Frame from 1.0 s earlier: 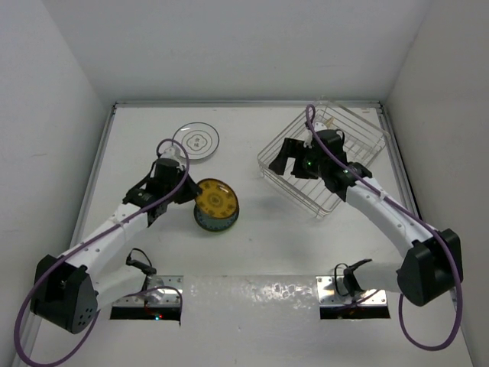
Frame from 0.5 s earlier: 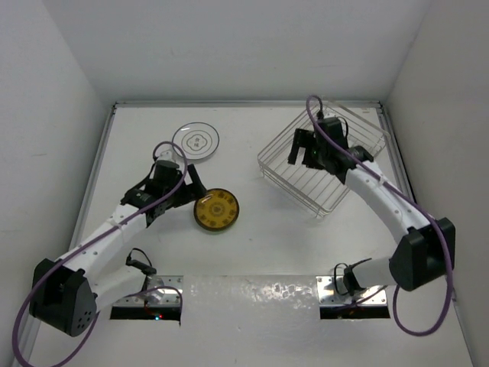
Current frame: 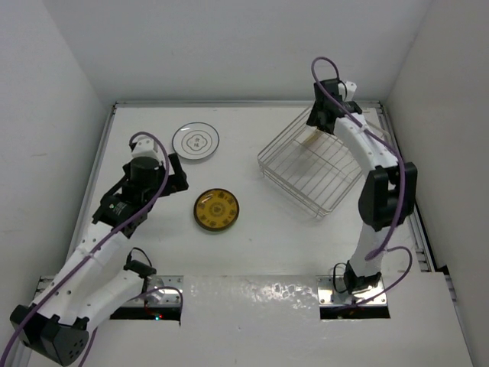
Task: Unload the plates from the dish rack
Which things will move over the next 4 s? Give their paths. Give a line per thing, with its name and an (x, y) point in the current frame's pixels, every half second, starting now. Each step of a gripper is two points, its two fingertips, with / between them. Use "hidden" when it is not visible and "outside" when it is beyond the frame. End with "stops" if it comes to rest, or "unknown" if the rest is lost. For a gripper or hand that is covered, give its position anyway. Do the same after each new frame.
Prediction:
cream floral plate: (319, 132) (319, 133) (322, 130) (322, 123) (294, 120) (240, 171) (231, 185) (214, 206) (216, 208)
robot's left gripper: (155, 180)/(185, 175) (158, 183)/(188, 179) (160, 182)/(189, 179) (160, 182)/(190, 179) (190, 155)/(214, 154) (215, 166)/(223, 164) (211, 181)/(212, 181) (184, 206)/(206, 197) (148, 175)/(178, 165)
robot's right gripper: (319, 124)/(338, 132) (324, 132)/(328, 135) (326, 132)/(326, 132) (335, 121)/(336, 121) (312, 122)/(312, 122) (258, 163)/(258, 163) (251, 174)/(264, 175) (274, 187)/(296, 187) (326, 187)/(357, 187)

